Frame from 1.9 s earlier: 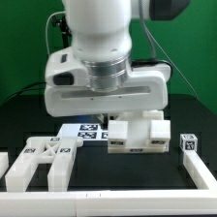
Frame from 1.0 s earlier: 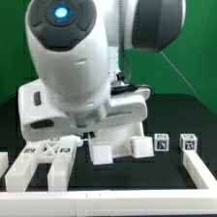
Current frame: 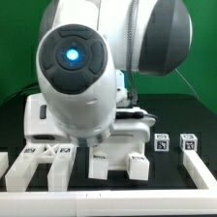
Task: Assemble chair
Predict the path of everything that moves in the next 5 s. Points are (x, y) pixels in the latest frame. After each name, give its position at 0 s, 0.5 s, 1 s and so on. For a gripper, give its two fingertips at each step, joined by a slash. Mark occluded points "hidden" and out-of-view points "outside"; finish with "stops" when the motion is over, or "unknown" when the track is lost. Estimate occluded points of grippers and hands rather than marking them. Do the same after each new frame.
white chair seat with legs: (118, 153) (124, 156) (124, 158) (121, 157) stops
gripper: (89, 143)/(91, 143) (95, 151)/(97, 151) (94, 154)/(96, 154) (79, 154)/(111, 153) (76, 154)/(112, 153) (76, 154)/(111, 153) (65, 145)/(103, 144) (49, 133)/(90, 131) (33, 118)/(71, 116) (27, 123)/(65, 120) (33, 143)/(70, 142)

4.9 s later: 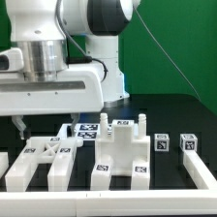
white chair seat with legs: (121, 157) (120, 157) (119, 156) (123, 156) (126, 156) stops
white chair backrest: (44, 160) (44, 160) (44, 160) (44, 160) (44, 160) (44, 160) (43, 160) (43, 160) (41, 129) (48, 108) (65, 98)
gripper: (29, 138)/(66, 137) (38, 150)/(74, 150) (36, 146)/(72, 144) (37, 154)/(72, 153) (45, 160)/(80, 159) (43, 165)/(77, 164) (52, 164)/(68, 164) (52, 164)/(68, 164) (48, 129)/(63, 129) (54, 115)/(70, 115) (74, 99)/(89, 100)

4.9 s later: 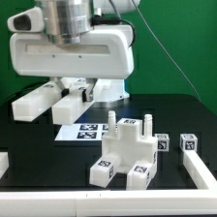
white chair seat with legs: (127, 156) (127, 156) (127, 156) (128, 156) (126, 157) (116, 160) (106, 162) (104, 162) stops
white chair backrest: (59, 97) (86, 98) (113, 100) (128, 107) (129, 116) (119, 125) (108, 132) (106, 133) stops
gripper: (67, 100)/(82, 101) (119, 97)/(135, 98) (122, 101)/(137, 102) (141, 106)/(157, 108) (139, 117)/(155, 118) (134, 127)/(150, 128) (117, 129)/(138, 131) (109, 129)/(147, 132) (109, 129)/(148, 132) (109, 129)/(148, 132) (121, 111)/(160, 112)

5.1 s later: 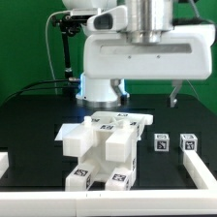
white cube nut with markers: (189, 143) (189, 143) (189, 143) (189, 143) (189, 143) (189, 143) (189, 143) (190, 143) (194, 143) (185, 119) (174, 93)
gripper: (129, 103)/(168, 104) (141, 100)/(180, 100) (171, 96)/(208, 96) (175, 97)/(212, 97) (183, 112)/outside (183, 121)/(215, 123) (180, 138)/(210, 141) (182, 141)/(211, 144) (189, 142)/(203, 143) (187, 133)/(200, 134) (170, 91)/(185, 92)

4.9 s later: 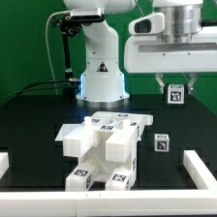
white chair seat with legs: (103, 162) (103, 162) (103, 162) (103, 162) (103, 162) (106, 163) (107, 163) (108, 163) (109, 163) (109, 163) (106, 162)
white chair backrest: (106, 134) (106, 134) (106, 134) (106, 134) (106, 134) (109, 135) (110, 135) (111, 134) (112, 134) (111, 134) (109, 133)
white cube nut with markers: (176, 94) (165, 90) (155, 86) (140, 97) (129, 103) (130, 110) (132, 111) (132, 113) (133, 115) (132, 115) (129, 114)
gripper: (170, 93)/(184, 93) (169, 93)/(184, 93) (142, 83)/(159, 82) (131, 98)/(147, 98) (117, 103)/(134, 102) (121, 115)/(138, 115) (123, 115)/(139, 114) (123, 117)/(139, 116) (124, 117)/(141, 117) (124, 117)/(141, 117) (121, 115)/(138, 116)

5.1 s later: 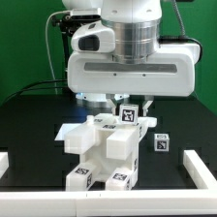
white cube nut with markers: (129, 114) (129, 115) (129, 115) (129, 115) (129, 115) (129, 115) (129, 115) (129, 115) (133, 116) stops
gripper: (121, 115)/(138, 115) (116, 115)/(143, 116) (110, 115)/(148, 117) (114, 94)/(153, 96) (107, 90)/(146, 91) (110, 97)/(150, 97) (115, 111)/(155, 111) (117, 114)/(156, 115) (127, 113)/(146, 114) (127, 113)/(145, 113) (128, 113)/(142, 114)

